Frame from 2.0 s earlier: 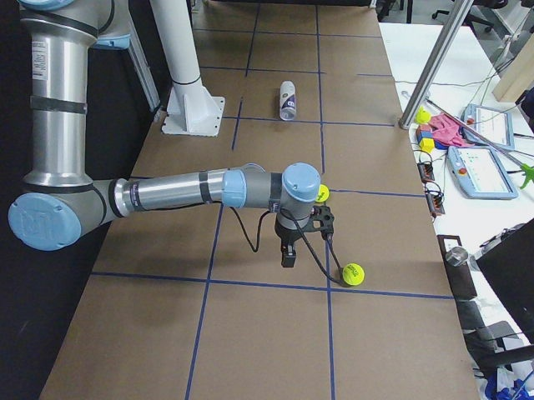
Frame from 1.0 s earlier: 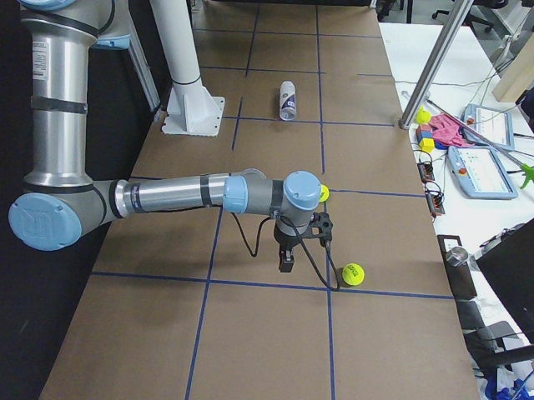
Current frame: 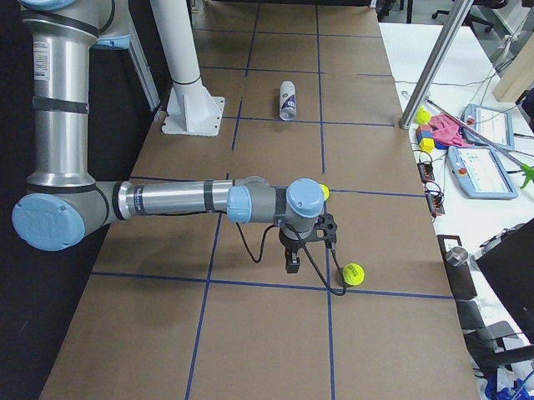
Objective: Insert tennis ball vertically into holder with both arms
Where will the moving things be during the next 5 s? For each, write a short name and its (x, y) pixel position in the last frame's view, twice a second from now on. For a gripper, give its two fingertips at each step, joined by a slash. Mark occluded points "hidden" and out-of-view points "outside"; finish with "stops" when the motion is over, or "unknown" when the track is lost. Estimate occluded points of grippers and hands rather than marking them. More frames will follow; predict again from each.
robot's left gripper: outside/(289, 1) outside/(289, 1) outside/(291, 4) (303, 19)/(294, 22) (309, 41)/(296, 43) (298, 68)/(281, 71) (291, 83)/(273, 86) (297, 93)/(279, 95) (298, 98)/(279, 100) (295, 103)/(277, 105) (297, 104)/(279, 107)
robot's right gripper: (287, 239)/(289, 267) (287, 237)/(290, 265) (287, 237)/(289, 265) (288, 246)/(293, 274) (287, 247)/(294, 275) (284, 246)/(290, 274) (280, 247)/(288, 275) stops

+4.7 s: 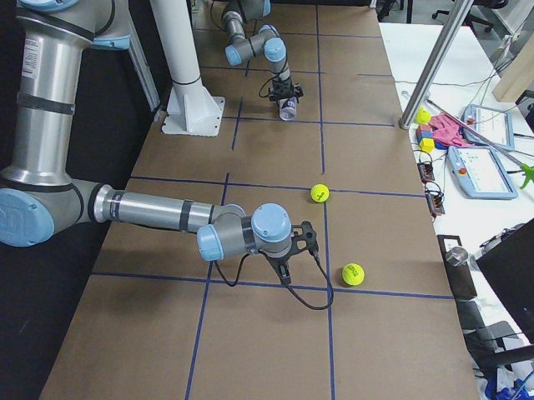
white tennis ball can: (288, 101) (288, 101) (288, 101) (288, 101) (288, 101) (288, 101) (288, 101) (288, 101) (288, 96) (289, 90) (287, 91)
robot's left gripper: (296, 103)/(278, 106) (295, 106)/(277, 108) (296, 106)/(278, 109) (298, 107)/(280, 111) (297, 108)/(280, 111) (297, 108)/(280, 112) (297, 109)/(280, 112) (295, 110)/(282, 112) (297, 102)/(283, 105) (299, 94)/(284, 100) (294, 87)/(279, 92)
robot's right gripper: (278, 248)/(285, 276) (276, 247)/(283, 275) (275, 247)/(282, 275) (275, 247)/(282, 275) (275, 247)/(282, 274) (274, 247)/(281, 275) (273, 248)/(280, 276) (273, 248)/(280, 275) (274, 246)/(281, 274) (279, 237)/(286, 264) (285, 225)/(291, 252)

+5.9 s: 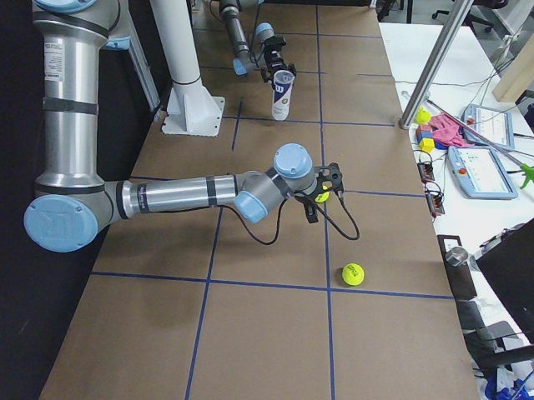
yellow tennis ball: (320, 193) (320, 193) (320, 193) (320, 193) (320, 193) (320, 193) (320, 193) (320, 193) (322, 185) (326, 171) (320, 136)
robot's right gripper: (310, 190)/(315, 216) (315, 184)/(319, 208) (319, 174)/(323, 197) (322, 172)/(325, 194) (322, 171)/(325, 194) (322, 173)/(325, 195) (320, 177)/(323, 197) (321, 180)/(325, 198) (317, 186)/(321, 204) (322, 182)/(326, 194) (321, 133)/(322, 147)

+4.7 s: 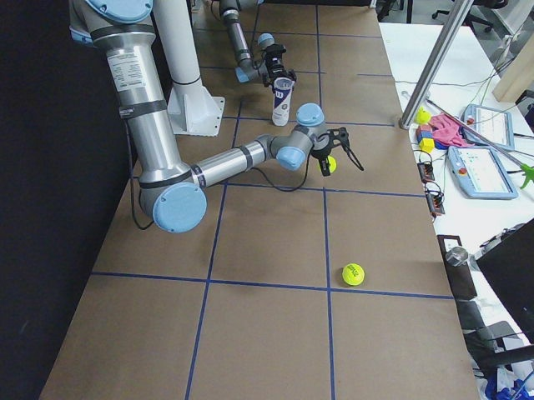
yellow tennis ball: (328, 164) (314, 112) (302, 77) (295, 76) (287, 76) hidden hidden hidden hidden hidden hidden
robot's right gripper: (325, 163)/(328, 176) (313, 104)/(313, 118) (301, 69)/(299, 83) (291, 72)/(290, 85) (286, 73)/(285, 86) (287, 68)/(283, 87) (294, 73)/(290, 92) (308, 105)/(305, 124) (318, 136)/(316, 154) (333, 171)/(335, 188) (347, 215)/(352, 234)

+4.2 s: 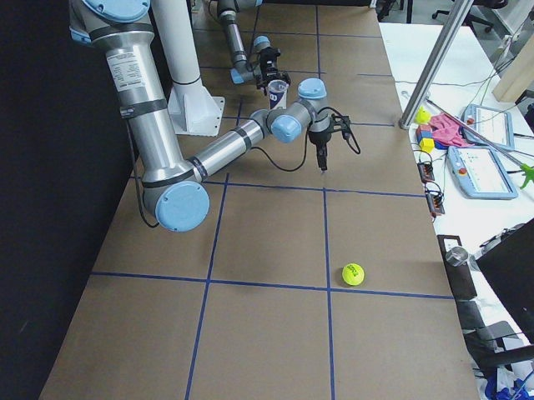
yellow tennis ball: (353, 274) (353, 274) (353, 274) (353, 274) (353, 274) (353, 274) (355, 269) (358, 260) (338, 203) (316, 140) (296, 88)
robot's right gripper: (324, 151)/(324, 169) (340, 188)/(343, 206) (348, 232)/(355, 253) (344, 254)/(352, 276) (346, 262)/(355, 284) (350, 264)/(359, 286) (347, 264)/(357, 285) (352, 259)/(359, 274) (352, 198)/(356, 213) (315, 116)/(313, 130) (297, 81)/(294, 95)

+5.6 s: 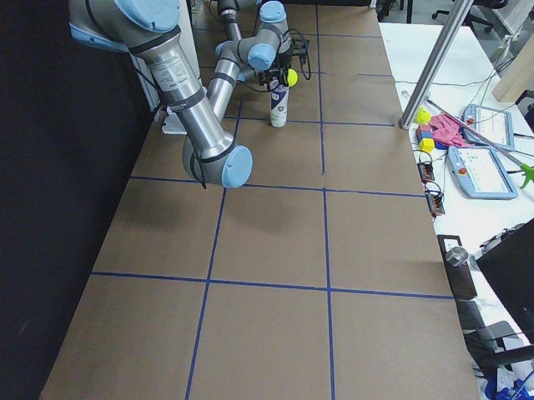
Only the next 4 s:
robot's left gripper: (289, 88)/(270, 92) (288, 89)/(270, 91) (288, 89)/(269, 91) (287, 85)/(269, 87) (286, 76)/(268, 78) (300, 66)/(283, 70) (318, 56)/(304, 62) (334, 38)/(325, 48) (332, 23)/(327, 35)
robot's right gripper: (289, 73)/(286, 86) (284, 72)/(281, 84) (282, 70)/(277, 85) (284, 65)/(278, 83) (305, 72)/(299, 91) (320, 113)/(318, 131) (333, 149)/(334, 169) (325, 190)/(328, 212) (306, 217)/(309, 242)

